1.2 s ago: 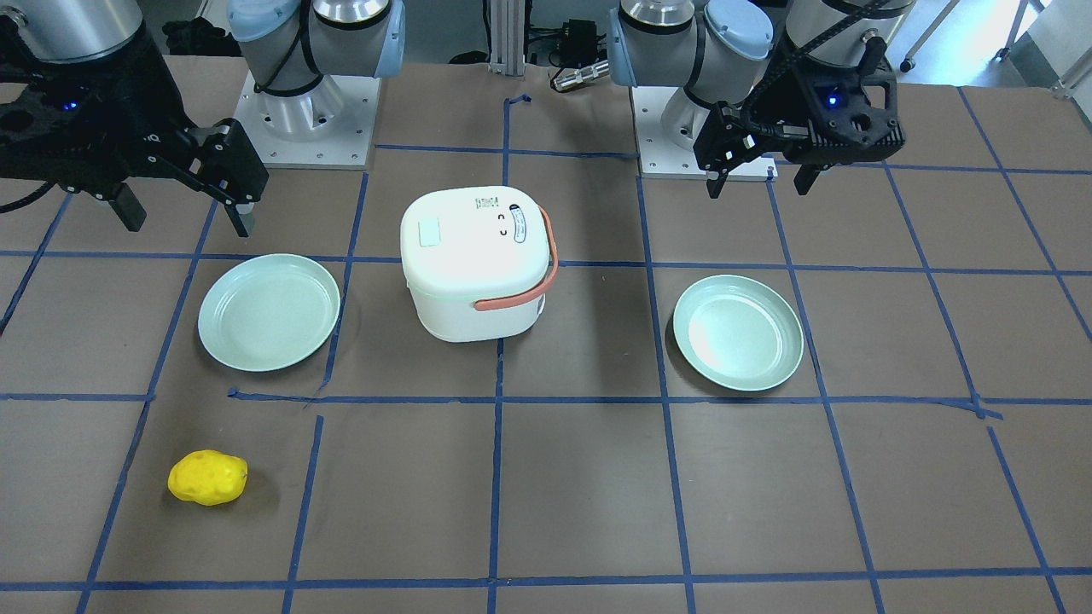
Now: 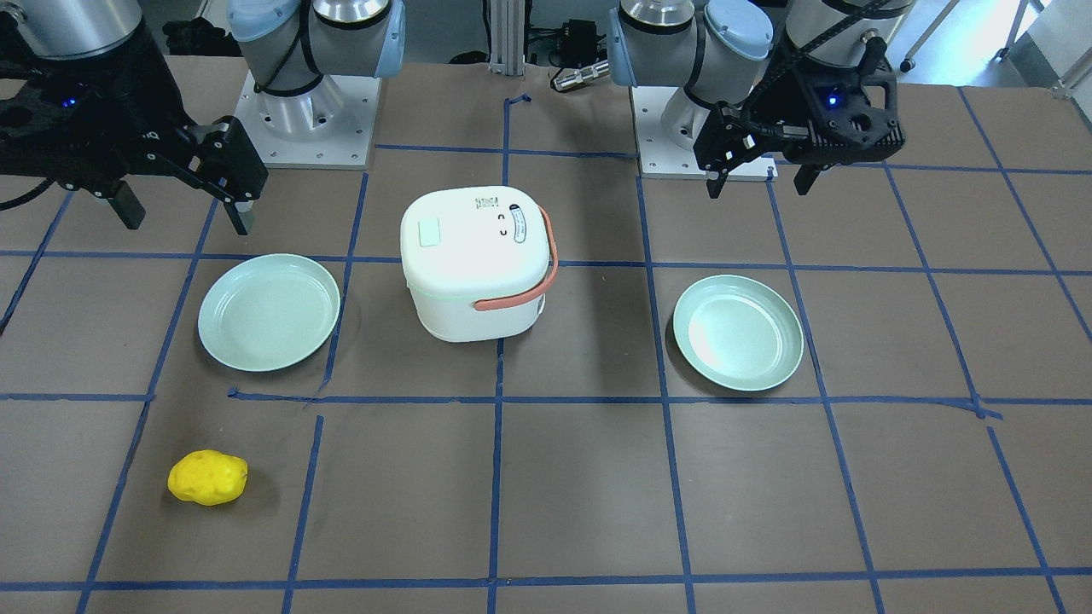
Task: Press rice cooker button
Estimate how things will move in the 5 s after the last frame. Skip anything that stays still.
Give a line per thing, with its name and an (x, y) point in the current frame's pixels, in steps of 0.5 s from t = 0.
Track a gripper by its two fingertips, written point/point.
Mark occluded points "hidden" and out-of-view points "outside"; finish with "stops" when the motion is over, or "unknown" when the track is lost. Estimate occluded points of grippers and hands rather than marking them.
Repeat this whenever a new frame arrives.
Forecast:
robot's right gripper: (242, 228)/(141, 222) (242, 227)/(141, 220) (256, 224)/(159, 219) (325, 218)/(305, 218) (394, 215)/(394, 215) (422, 228)/(422, 228) (428, 233)/(428, 233) (428, 239)/(427, 239) (432, 232)/(375, 229) (374, 231)/(289, 223) (358, 231)/(270, 223)

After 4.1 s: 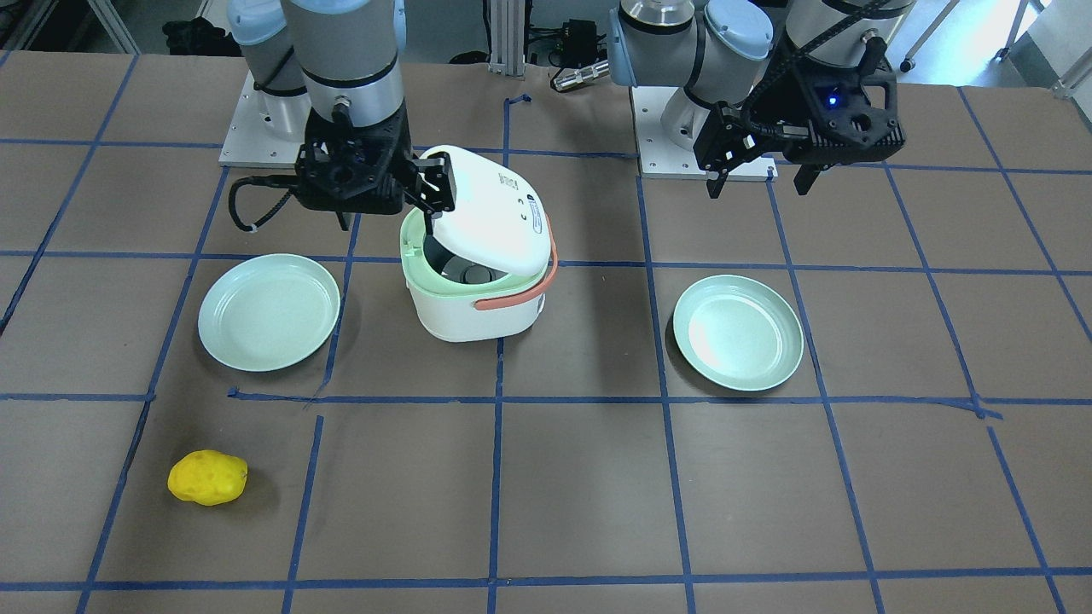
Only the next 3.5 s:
robot's right gripper: (425, 230)/(351, 225) (364, 231)/(277, 223) (358, 231)/(270, 222) stops

